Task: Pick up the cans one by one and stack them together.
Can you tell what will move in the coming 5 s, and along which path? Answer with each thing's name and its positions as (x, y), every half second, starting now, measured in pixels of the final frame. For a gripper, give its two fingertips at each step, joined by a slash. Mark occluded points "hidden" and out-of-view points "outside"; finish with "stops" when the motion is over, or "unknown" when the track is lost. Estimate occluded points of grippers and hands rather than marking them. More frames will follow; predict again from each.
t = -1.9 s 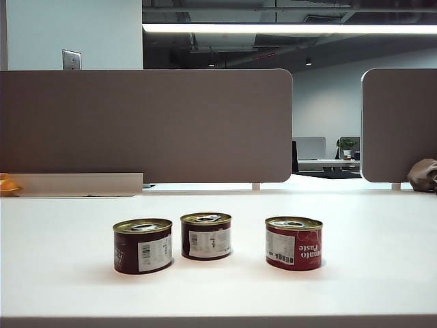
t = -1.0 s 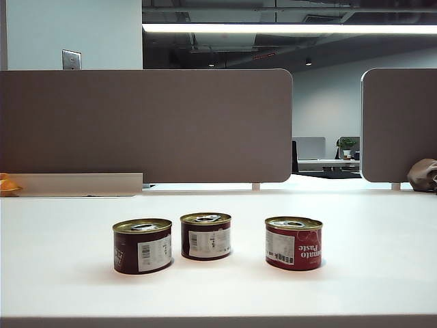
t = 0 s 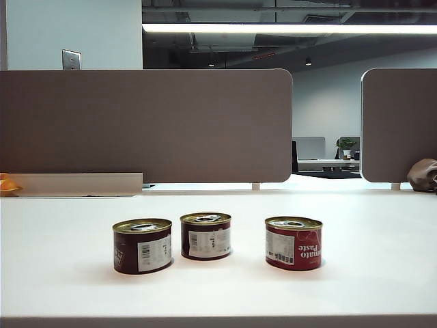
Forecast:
red tomato paste can: (294, 243) (294, 243) (294, 243) (294, 243) (294, 243) (294, 243) (294, 243) (294, 243) (295, 242) (310, 240) (324, 233)
robot's left gripper: outside outside outside outside outside outside outside (61, 110)/(66, 108) (28, 88)/(30, 87) (24, 71)/(26, 70) (24, 70)/(27, 69)
robot's right gripper: outside outside outside outside outside outside outside (305, 144)/(313, 143) (279, 225)/(299, 213) (279, 265)/(300, 246) (297, 264)/(317, 239)

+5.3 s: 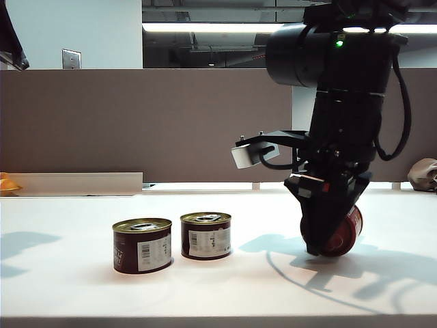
red tomato paste can: (332, 228) (348, 224) (364, 220) (375, 222) (384, 226) (386, 226) (386, 226) (388, 226) (389, 226) (389, 226) (386, 226)
robot's left gripper: (25, 70)/(27, 68) (25, 69)/(27, 68) (26, 68)/(28, 67) (29, 67)/(31, 65) (28, 64)/(30, 63) (29, 63)/(31, 62) (29, 62)/(31, 61) (26, 52)/(28, 51) (20, 31)/(22, 29) stops
robot's right gripper: (313, 251)/(322, 238) (342, 242)/(347, 225) (347, 250)/(356, 223) (366, 246)/(367, 220) (342, 228)/(348, 196) (331, 197)/(353, 171) (336, 151)/(385, 155) (337, 150)/(407, 157) (351, 188)/(425, 188) (356, 205)/(430, 207) (348, 228)/(420, 232)

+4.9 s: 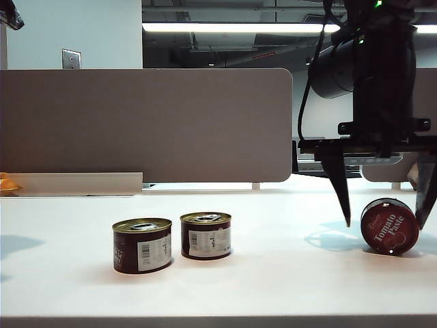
red tomato paste can: (390, 226) (380, 225) (375, 223) (356, 203) (316, 147) (299, 108) (301, 91) (274, 121) (238, 146) (214, 167) (206, 180)
robot's left gripper: (19, 29)/(22, 28) (19, 29)/(21, 27) (20, 28)/(22, 26) (16, 30)/(18, 29) (17, 28)/(20, 27) (21, 18)/(23, 17) (21, 18)/(23, 17) (20, 6)/(22, 4) outside outside outside
robot's right gripper: (350, 227)/(424, 229) (348, 237)/(416, 241) (355, 238)/(405, 241) (330, 212)/(371, 216) (289, 158)/(320, 164) (271, 119)/(298, 126) (286, 80)/(312, 94) (253, 122)/(277, 136) (204, 161)/(229, 169) (189, 173)/(214, 179) (180, 180)/(205, 186)

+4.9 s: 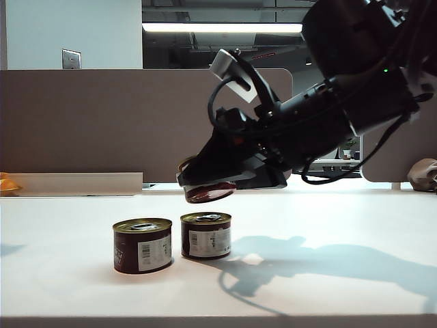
red tomato paste can: (207, 177) (202, 190) (203, 196) (206, 201) stops
dark red can with white label: (142, 246) (142, 246) (142, 246) (142, 246) (142, 246) (142, 246) (142, 246) (143, 245) (144, 243) (146, 241) (152, 212)
robot's left gripper: outside outside outside outside (6, 6)/(9, 4) (83, 155)/(97, 151) (109, 175)/(137, 162) (124, 221)/(160, 214) (134, 230)/(170, 224) (136, 244)/(163, 242) (122, 242)/(149, 242)
robot's right gripper: (182, 180)/(207, 185) (177, 194)/(202, 199) (174, 198)/(203, 204) (169, 199)/(208, 206) (182, 115)/(222, 137) outside outside outside outside stops

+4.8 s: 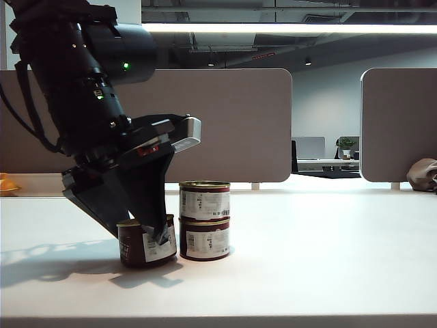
dark red can with white label: (147, 241) (160, 175) (178, 128) (192, 147) (198, 158) (201, 164) stops
robot's left gripper: (135, 244)/(162, 242) (129, 189)/(155, 184) (163, 130)/(190, 118) (181, 154)/(210, 143) (184, 166)/(212, 156) (193, 150)/(226, 135) (207, 73)/(209, 72) outside outside (5, 20)/(8, 18) (32, 105)/(34, 105)
robot's right gripper: outside outside outside outside outside outside outside outside outside (432, 69)/(434, 70) (427, 123)/(430, 124)

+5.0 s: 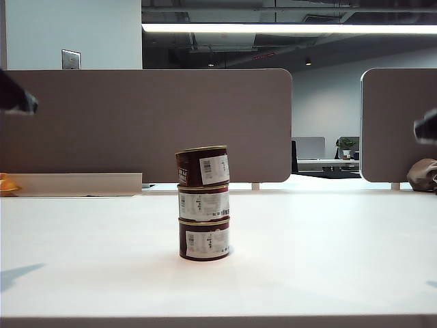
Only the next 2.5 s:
robot's left gripper: (31, 108)/(34, 108) (23, 136)/(26, 136) (19, 123)/(22, 123) outside outside outside
robot's right gripper: (427, 128)/(430, 129) (429, 140)/(431, 140) (429, 140)/(431, 140) outside outside outside

